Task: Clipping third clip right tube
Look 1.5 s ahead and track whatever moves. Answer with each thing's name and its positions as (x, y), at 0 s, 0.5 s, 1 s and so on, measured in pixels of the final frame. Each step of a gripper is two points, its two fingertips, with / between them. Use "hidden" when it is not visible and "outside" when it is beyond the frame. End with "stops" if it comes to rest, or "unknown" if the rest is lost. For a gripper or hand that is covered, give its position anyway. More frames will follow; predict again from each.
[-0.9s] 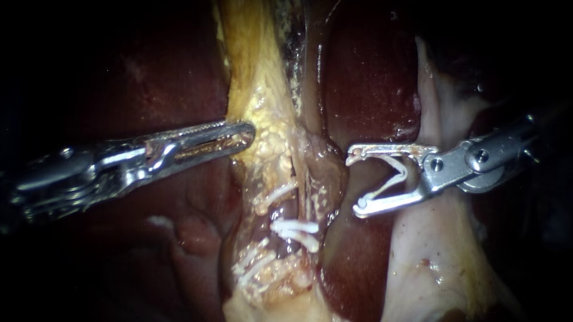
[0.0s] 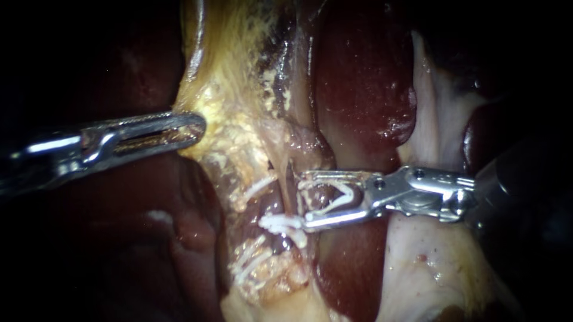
white surgical clip: (329, 197) (302, 212) (293, 210) (284, 197)
right gripper: (300, 175)/(304, 224) (273, 193)/(277, 240) (263, 195)/(269, 239) (252, 183)/(256, 221)

